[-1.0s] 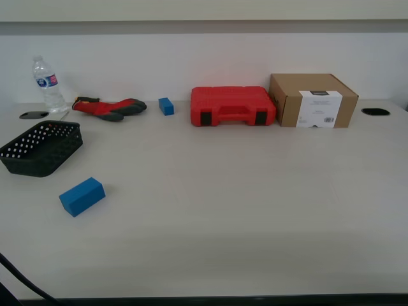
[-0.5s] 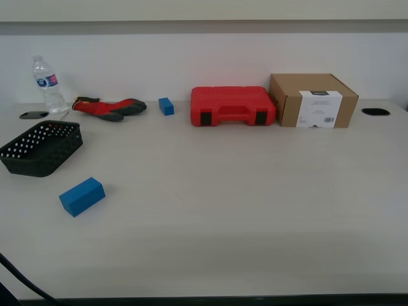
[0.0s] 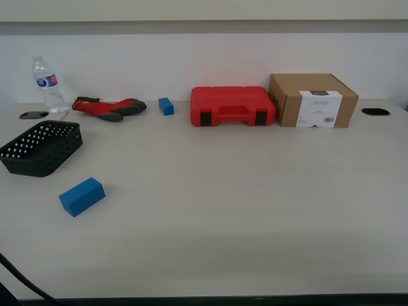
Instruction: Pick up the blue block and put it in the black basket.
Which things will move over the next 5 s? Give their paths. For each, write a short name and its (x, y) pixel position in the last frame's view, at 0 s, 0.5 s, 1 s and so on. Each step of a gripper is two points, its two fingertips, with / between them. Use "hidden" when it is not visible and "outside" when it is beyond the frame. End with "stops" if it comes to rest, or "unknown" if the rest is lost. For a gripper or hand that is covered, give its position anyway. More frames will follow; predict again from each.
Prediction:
large blue block: (82, 197) (82, 197) (82, 197) (82, 197) (82, 197) (82, 197) (70, 160) (25, 124) (32, 128) (46, 140) (46, 150)
robot's left gripper: outside outside (59, 58)/(59, 58) (76, 166)/(76, 166) (74, 185)/(74, 185) (69, 200)/(92, 214) (73, 173)/(82, 179) (4, 129)/(20, 133) (37, 146)/(51, 148) (45, 142)/(58, 144) (22, 146)/(50, 152)

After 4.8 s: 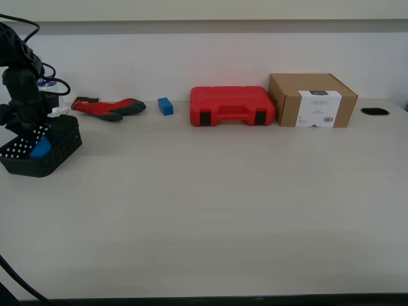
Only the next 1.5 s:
robot's left gripper: (37, 146)/(57, 149) (45, 121)/(45, 121) (60, 92)/(60, 92) (60, 92)/(60, 92)

